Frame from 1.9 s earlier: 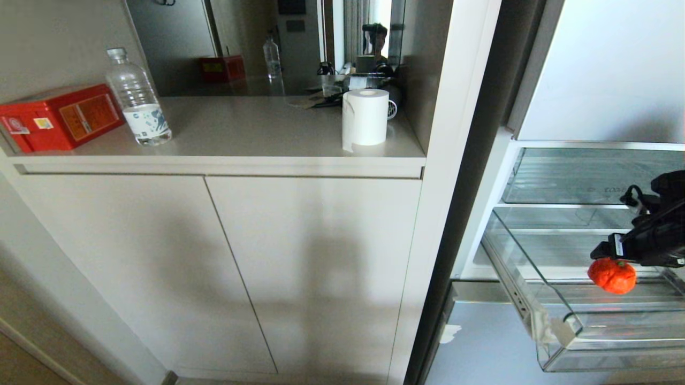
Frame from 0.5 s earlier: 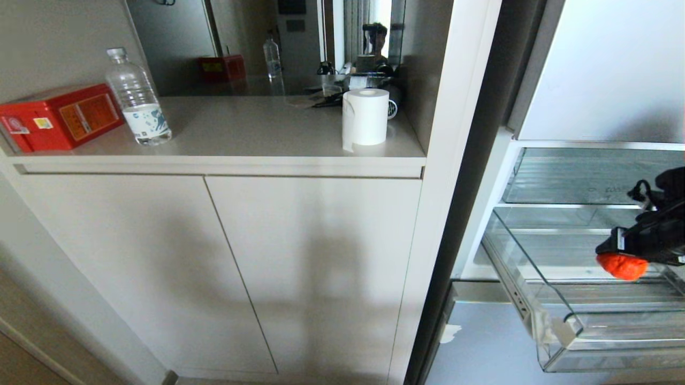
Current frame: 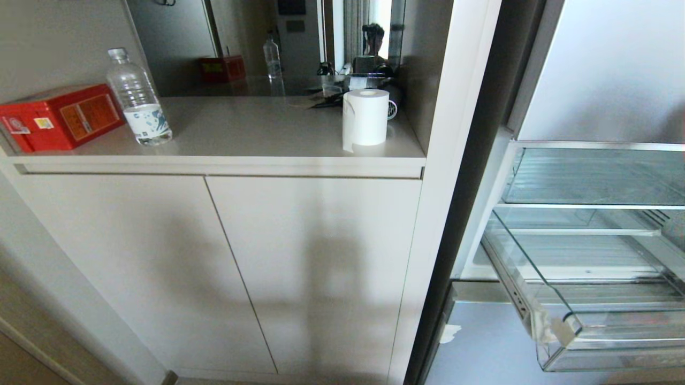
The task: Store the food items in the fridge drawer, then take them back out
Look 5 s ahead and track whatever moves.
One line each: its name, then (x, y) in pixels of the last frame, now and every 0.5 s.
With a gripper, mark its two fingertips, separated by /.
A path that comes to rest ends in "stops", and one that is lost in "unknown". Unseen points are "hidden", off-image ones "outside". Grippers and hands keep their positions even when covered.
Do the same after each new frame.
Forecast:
clear plastic fridge drawer: (597, 287) (536, 268) (475, 250) (418, 233) stops

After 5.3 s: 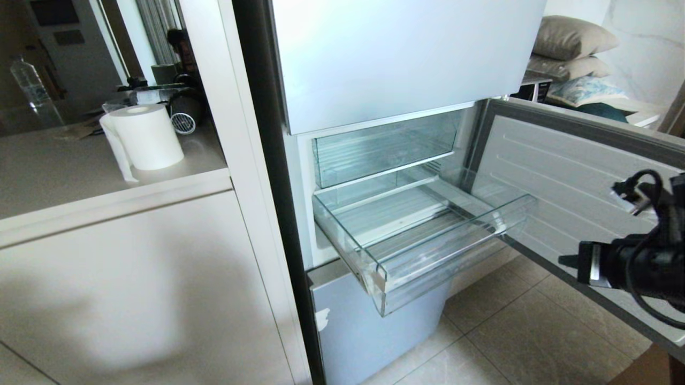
clear plastic fridge drawer: (418, 233) (415, 231) (405, 224) (386, 204) (382, 199) stops
right gripper: (559, 261)/(560, 258) (491, 264)/(493, 261) (445, 242)/(448, 239) (421, 214)/(424, 211) (415, 221)/(418, 218) (397, 217)/(400, 214) (389, 211)/(392, 207) (387, 214)/(391, 211) (386, 213)/(390, 210) (370, 215)/(373, 212) (369, 215)/(372, 212)

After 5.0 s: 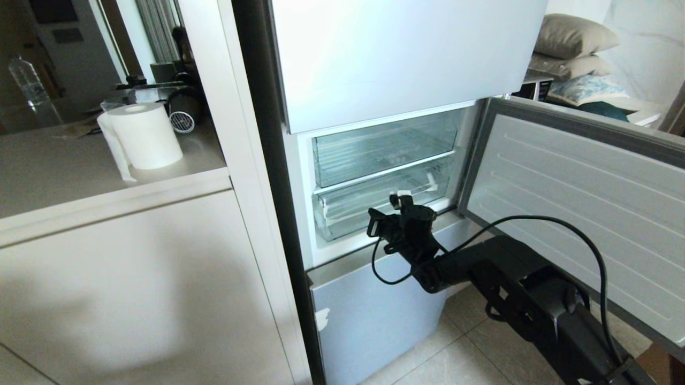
left gripper: outside outside outside outside outside outside outside outside (352, 312)/(356, 318) (377, 281)/(381, 286) (354, 237)/(359, 241)
right gripper: (369, 215)/(372, 212) (392, 217)/(395, 213) (539, 267)/(542, 264) (679, 318)/(681, 313) outside outside outside outside outside outside outside

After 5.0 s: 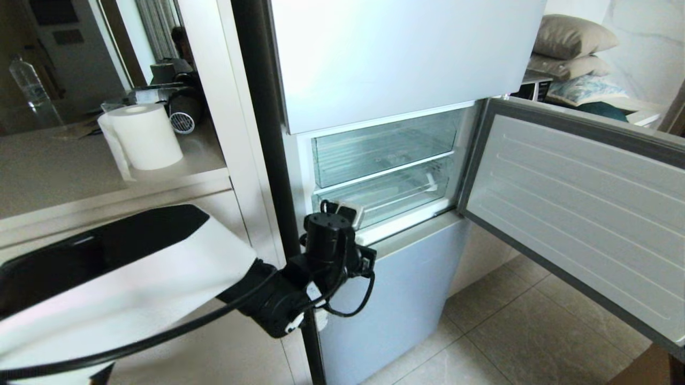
left gripper: (354, 237)/(359, 241) (341, 225)/(345, 228) (334, 220)/(338, 223) (344, 217)/(348, 219) (342, 208)/(346, 212) (299, 195)/(303, 200) outside outside outside outside outside

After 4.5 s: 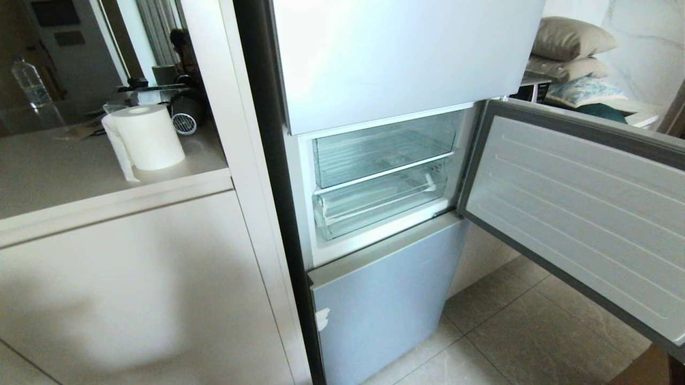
silver fridge door: (588, 214) (588, 214) (588, 214) (588, 214) (588, 214) (588, 214) (588, 214) (586, 226) (585, 237) (576, 250) (546, 252)

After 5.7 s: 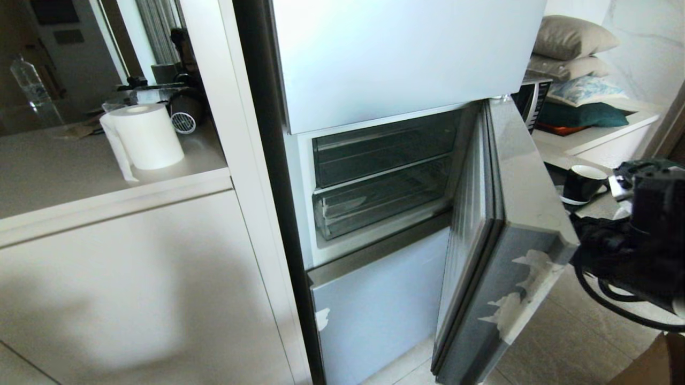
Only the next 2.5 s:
silver fridge door: (498, 243) (420, 204) (394, 189) stops
right gripper: (544, 219)/(547, 215) (417, 196)/(420, 193) (380, 183)/(383, 180) (492, 232)/(496, 228) outside outside

